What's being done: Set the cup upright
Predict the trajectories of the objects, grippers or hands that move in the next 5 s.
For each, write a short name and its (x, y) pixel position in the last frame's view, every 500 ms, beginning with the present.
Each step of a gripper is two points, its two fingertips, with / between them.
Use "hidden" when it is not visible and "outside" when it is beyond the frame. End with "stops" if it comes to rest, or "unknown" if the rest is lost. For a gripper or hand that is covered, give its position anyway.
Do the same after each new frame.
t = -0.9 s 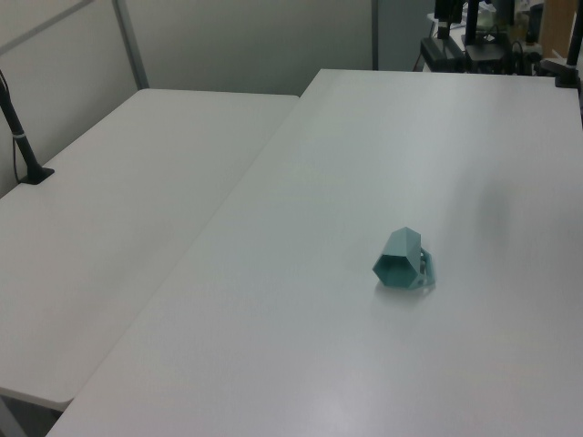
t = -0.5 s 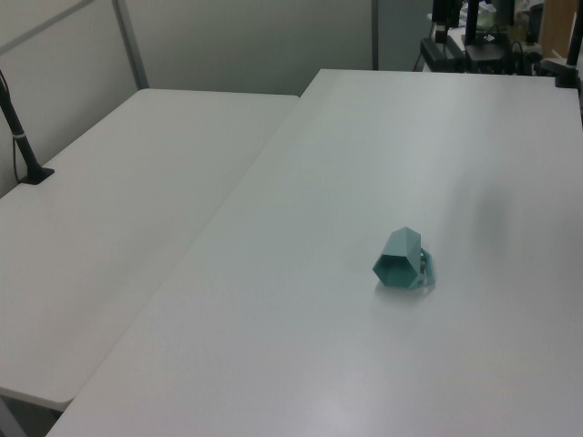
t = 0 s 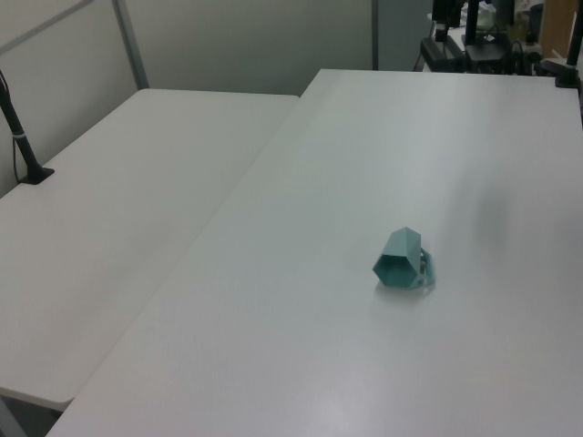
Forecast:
gripper: (454, 27)/(441, 40) (451, 31)/(438, 43) (440, 43)/(427, 62) (425, 92)/(411, 129) (412, 146)/(404, 193) (403, 186)/(398, 235) (394, 217)/(391, 266) (393, 233)/(388, 281) (393, 236)/(387, 282) (396, 239)/(392, 277) (391, 239)/(391, 247)

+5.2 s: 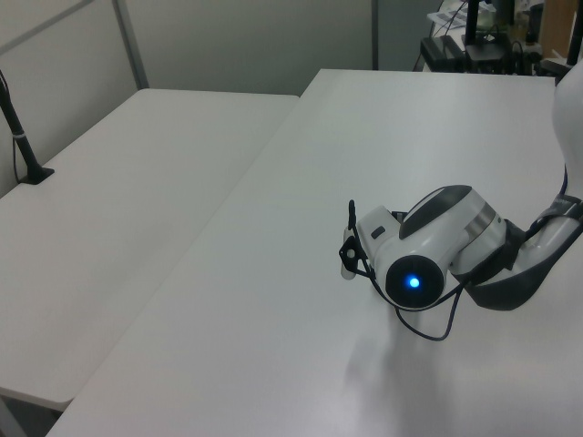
teal hexagonal mug: hidden (399, 258) (388, 232) (390, 176) (411, 136) (421, 138) (423, 159) (420, 171) (417, 179) stops
gripper: (392, 240)/(392, 247) (394, 236)/(393, 243) (389, 215)/(388, 217) (393, 148)/(393, 150) (417, 117)/(416, 118) (429, 124)/(428, 124) (432, 148)/(431, 148) (427, 157)/(426, 158) (427, 164)/(422, 167) (436, 138)/(415, 150) (444, 42)/(424, 50)

